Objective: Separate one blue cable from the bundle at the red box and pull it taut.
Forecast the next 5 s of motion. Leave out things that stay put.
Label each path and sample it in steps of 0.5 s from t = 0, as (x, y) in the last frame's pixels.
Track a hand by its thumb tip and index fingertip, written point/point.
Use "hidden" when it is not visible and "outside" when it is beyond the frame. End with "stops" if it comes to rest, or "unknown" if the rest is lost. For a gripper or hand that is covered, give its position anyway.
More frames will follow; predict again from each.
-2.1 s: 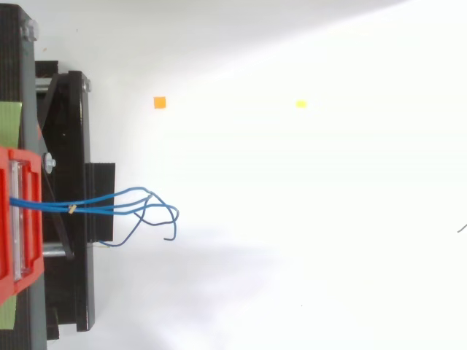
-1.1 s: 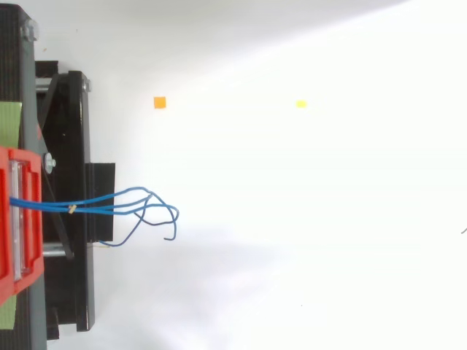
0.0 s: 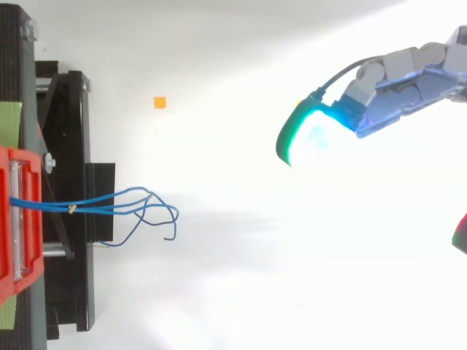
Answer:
blue cable: (113, 195) (113, 195) (113, 195) (113, 195) (113, 195) (113, 195) (113, 195) (114, 197) (118, 206) (122, 213) (128, 208)
blue cable: (113, 207) (113, 207) (113, 207) (113, 207) (113, 207) (113, 207) (113, 207) (114, 209) (116, 219) (119, 226) (123, 222)
blue cable: (115, 213) (115, 213) (115, 213) (115, 213) (115, 213) (115, 213) (115, 213) (116, 215) (118, 223) (120, 228) (123, 223)
robot hand with glowing fingertips: (451, 241)/(304, 167) (341, 223)/(224, 155) (281, 222)/(180, 148) (255, 220)/(162, 144) (204, 216)/(134, 157) (162, 222)/(97, 179) (152, 240)/(84, 203) (144, 256)/(74, 226) (139, 269)/(77, 245) (135, 275)/(80, 258) (131, 262)/(82, 251)

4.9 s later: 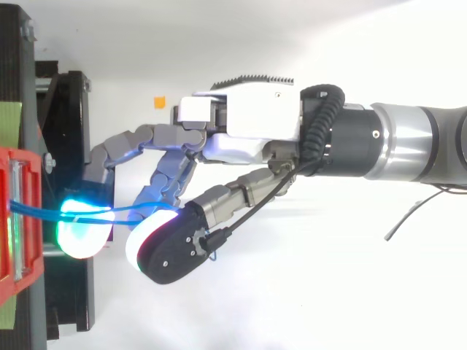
blue cable: (127, 209) (133, 208) (134, 208) (134, 207) (133, 204) (133, 201) (136, 202) (138, 204) (138, 208) stops
blue cable: (123, 222) (125, 220) (127, 220) (127, 223) (128, 228) (128, 233) (128, 234) (129, 242) (130, 249) (130, 254) (130, 258)
blue cable: (123, 224) (125, 222) (127, 223) (127, 226) (127, 233) (127, 239) (127, 241) (128, 249) (128, 256) (128, 260) (128, 264)
robot hand with glowing fingertips: (134, 262)/(81, 251) (120, 259)/(85, 252) (116, 254)/(90, 254) (113, 254)/(92, 256) (116, 259)/(93, 258) (119, 264)/(93, 260) (119, 260)/(94, 265) (122, 271)/(97, 271) (129, 282)/(99, 275) (136, 289)/(100, 276) (128, 287)/(102, 275)

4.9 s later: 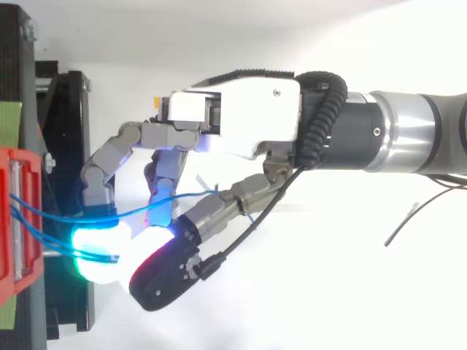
blue cable: (139, 209) (140, 208) (140, 208) (137, 210) (136, 211) (134, 215) (133, 210) (132, 207) (132, 202) (133, 191) (134, 178)
blue cable: (130, 255) (131, 267) (133, 281) (128, 279) (125, 289) (123, 287) (117, 286) (114, 287) (111, 290) stops
blue cable: (128, 262) (128, 271) (120, 309) (118, 314) (115, 319) (117, 316) (117, 317) stops
robot hand with glowing fingertips: (126, 284)/(101, 276) (137, 297)/(107, 274) (162, 315)/(108, 275) (127, 276)/(95, 273) (143, 302)/(93, 273) (153, 313)/(92, 275) (146, 305)/(90, 273) (140, 298)/(88, 269) (140, 285)/(91, 261) (136, 256)/(95, 244) (128, 217)/(96, 224)

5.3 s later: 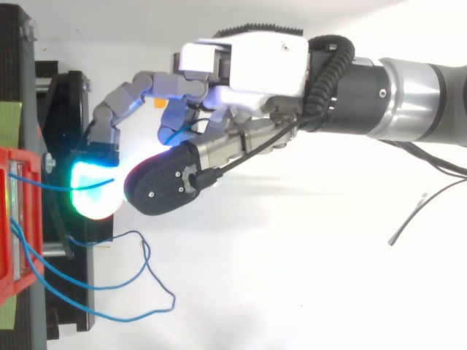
blue cable: (134, 171) (134, 180) (133, 191) (133, 193) (133, 188) (134, 182) (134, 177) (133, 172) (134, 172) (136, 181) (136, 182)
robot hand with glowing fingertips: (123, 194)/(96, 211) (115, 219)/(96, 233) (116, 241)/(92, 260) (124, 261)/(91, 261) (125, 244)/(93, 247) (125, 228)/(96, 233) (122, 218)/(94, 223) (117, 209)/(91, 215) (114, 206)/(91, 211) (115, 210)/(97, 217) (117, 214)/(96, 218)

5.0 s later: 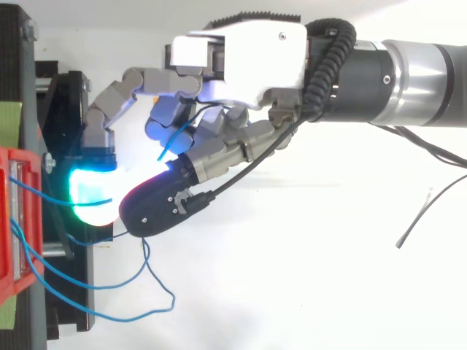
blue cable: (136, 182) (139, 199) (142, 205) (143, 204) (145, 204) (149, 212) (158, 224) (164, 223) (172, 218) (198, 201) (195, 211)
robot hand with glowing fingertips: (117, 214)/(96, 218) (127, 224)/(109, 230) (132, 226)/(116, 235) (136, 223)/(119, 233) (142, 220)/(125, 232) (155, 225)/(137, 236) (176, 235)/(160, 241) (189, 232)/(176, 237) (205, 229)/(191, 233) (258, 219)/(239, 219) (260, 236)/(238, 236)

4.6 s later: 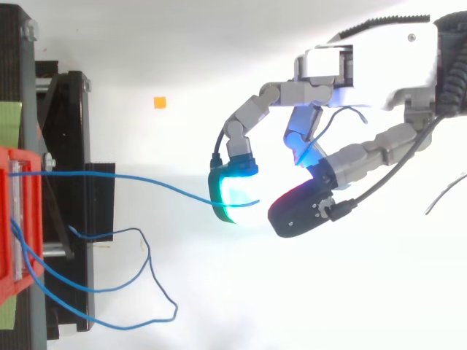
blue cable: (202, 200) (193, 214) (188, 223) (185, 227) stops
robot hand with glowing fingertips: (264, 219)/(246, 219) (259, 241)/(236, 240) (253, 249)/(232, 244) (249, 253)/(230, 246) stops

